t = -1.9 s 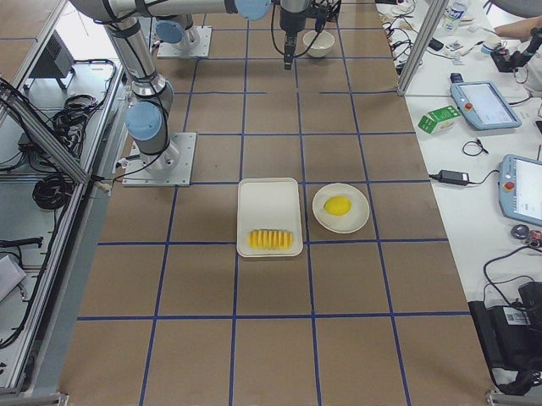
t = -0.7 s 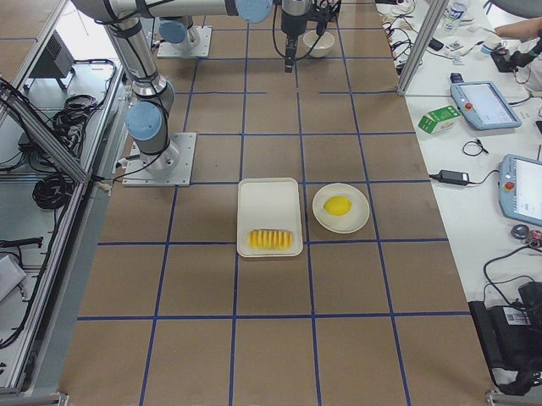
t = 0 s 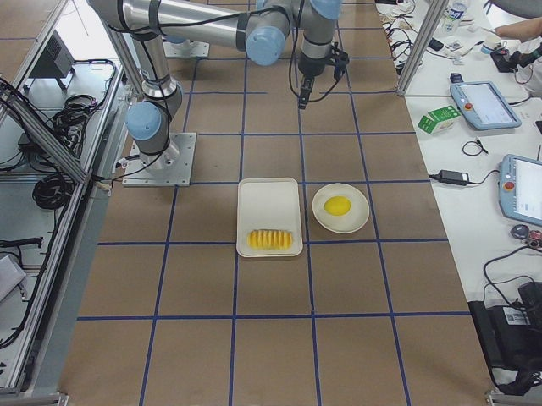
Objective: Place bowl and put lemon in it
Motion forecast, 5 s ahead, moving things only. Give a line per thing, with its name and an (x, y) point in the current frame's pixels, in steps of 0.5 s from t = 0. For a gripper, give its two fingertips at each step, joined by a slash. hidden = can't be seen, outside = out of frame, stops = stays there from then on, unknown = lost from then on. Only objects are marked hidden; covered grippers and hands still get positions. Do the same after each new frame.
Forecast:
white bowl: hidden hidden (318, 44) (316, 44) (311, 45) (305, 62) (299, 78) hidden hidden hidden (298, 85)
yellow lemon: (337, 206) (337, 206) (337, 206) (337, 206) (337, 206) (337, 206) (336, 200) (332, 172) (327, 144) (318, 114) (309, 85)
robot's left gripper: (317, 14)/(318, 25) (314, 27)/(315, 36) (313, 35)/(313, 39) (315, 34)/(315, 34) (312, 34)/(312, 34) (304, 51)/(304, 51) (296, 66)/(296, 66) (297, 71)/(297, 71) (297, 72)/(297, 72) (297, 51)/(300, 59) (291, 3)/(293, 12)
robot's right gripper: (311, 98)/(306, 118) (327, 144)/(325, 165) (339, 176)/(339, 197) (338, 188)/(338, 209) (337, 192)/(337, 213) (337, 196)/(336, 216) (336, 196)/(336, 211) (332, 175)/(331, 189) (326, 135)/(326, 149) (319, 98)/(320, 109) (306, 74)/(307, 84)

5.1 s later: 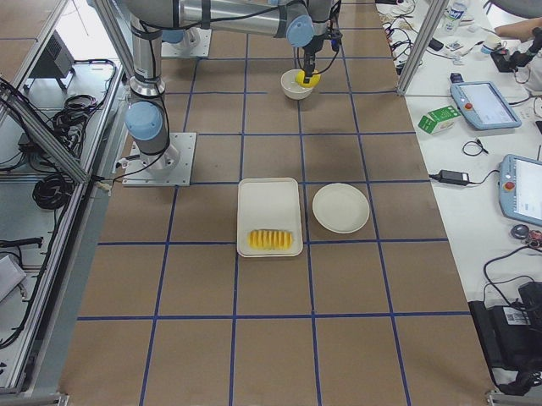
yellow lemon: (307, 79) (304, 79) (300, 79) (297, 81) (296, 83) stops
robot's left gripper: outside/(290, 5) outside stops
robot's right gripper: (304, 71)/(304, 81) (300, 67)/(299, 76) (297, 72)/(297, 80) (295, 74)/(296, 83) (294, 77)/(294, 86) (294, 79)/(294, 88) (294, 80)/(294, 89) (294, 79)/(294, 89) (297, 70)/(296, 82) (307, 63)/(304, 77) (308, 64)/(302, 80)

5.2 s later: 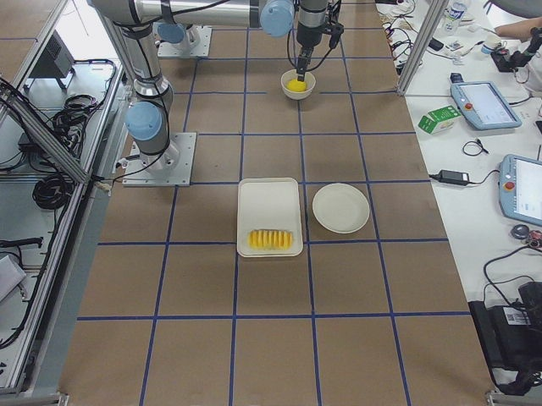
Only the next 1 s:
robot's right gripper: (306, 64)/(300, 80) (299, 61)/(293, 77) (297, 58)/(293, 74)

